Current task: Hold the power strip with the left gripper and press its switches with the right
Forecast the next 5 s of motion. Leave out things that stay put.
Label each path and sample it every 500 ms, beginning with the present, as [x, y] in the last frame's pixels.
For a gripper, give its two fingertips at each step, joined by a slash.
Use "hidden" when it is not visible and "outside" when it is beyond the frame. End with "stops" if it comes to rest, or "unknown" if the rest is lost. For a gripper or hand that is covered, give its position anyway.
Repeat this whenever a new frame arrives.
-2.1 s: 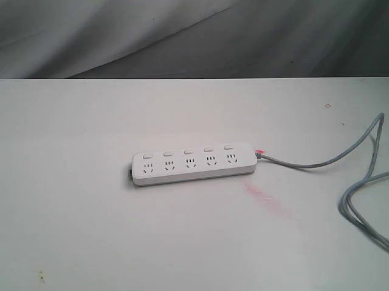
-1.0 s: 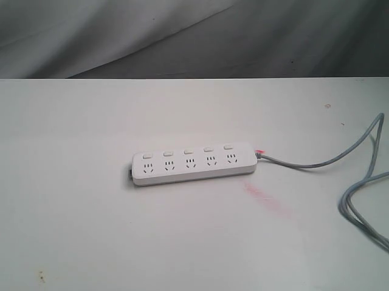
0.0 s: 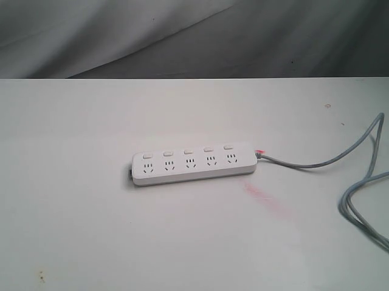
robot's left gripper: outside outside [33, 75]/[33, 75] [117, 127]/[117, 127] [116, 131]/[124, 151] [131, 130]/[146, 161] [128, 127]/[143, 155] [128, 149]/[137, 181] [133, 140]/[139, 174] [139, 149]/[142, 185] [137, 149]/[141, 184]

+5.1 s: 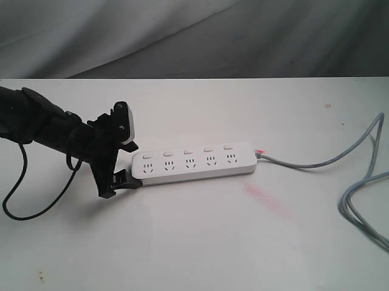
robot's left gripper: [137, 149]/[141, 184] [139, 153]/[143, 187] [140, 157]/[144, 188] stops
robot's right gripper: outside outside outside outside outside outside outside outside [295, 136]/[295, 136] [212, 105]/[212, 105] [180, 133]/[180, 133]

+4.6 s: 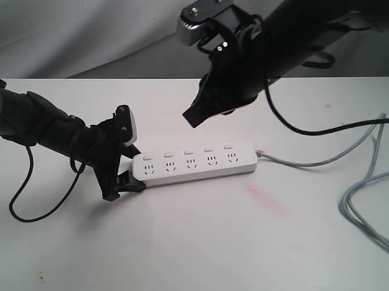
robot's right gripper: [195, 113]/[195, 113] [176, 133]/[176, 133] [168, 141]/[168, 141] [148, 140]/[148, 140] [142, 145]/[146, 139] [141, 149]/[148, 136] [141, 150]/[146, 137] [140, 151]/[146, 137] [139, 153]/[144, 140] [139, 157]/[145, 144] [143, 154]/[148, 141]

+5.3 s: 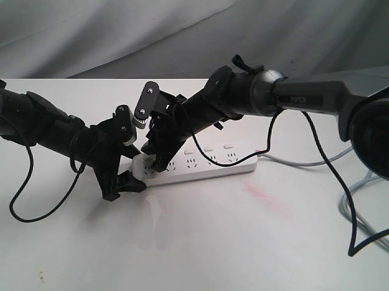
robot's right gripper: [143, 151]/[148, 138] [143, 154]/[148, 141] [145, 156]/[150, 143] [144, 157]/[150, 144] [142, 162]/[148, 149] [144, 162]/[149, 150] [143, 160]/[149, 147] [149, 156]/[155, 143] [155, 151]/[162, 137] [163, 148]/[169, 134] [169, 150]/[175, 136]

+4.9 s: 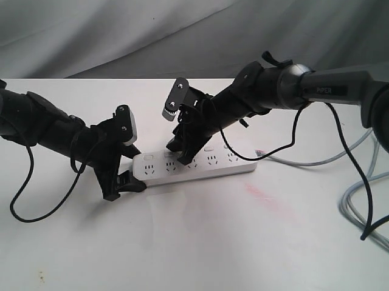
robot's right gripper: [168, 151]/[174, 136] [168, 147]/[175, 132] [163, 149]/[169, 135] [166, 154]/[172, 139] [163, 157]/[169, 142] [163, 159]/[169, 144] [164, 161]/[171, 147] [170, 144]/[176, 128] [187, 138]/[193, 123] [187, 146]/[193, 131] [184, 146]/[190, 132]

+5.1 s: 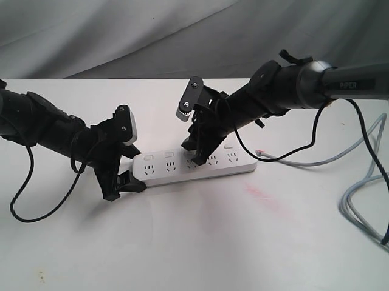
robot's right gripper: [184, 147]/[190, 133] [184, 150]/[190, 136] [183, 153]/[190, 139] [185, 155]/[191, 141] [185, 148]/[191, 133] [205, 136]/[211, 121] [207, 141]/[214, 127] [204, 144]/[211, 130] [203, 148]/[209, 134] [203, 150]/[210, 136] [206, 152]/[211, 138]

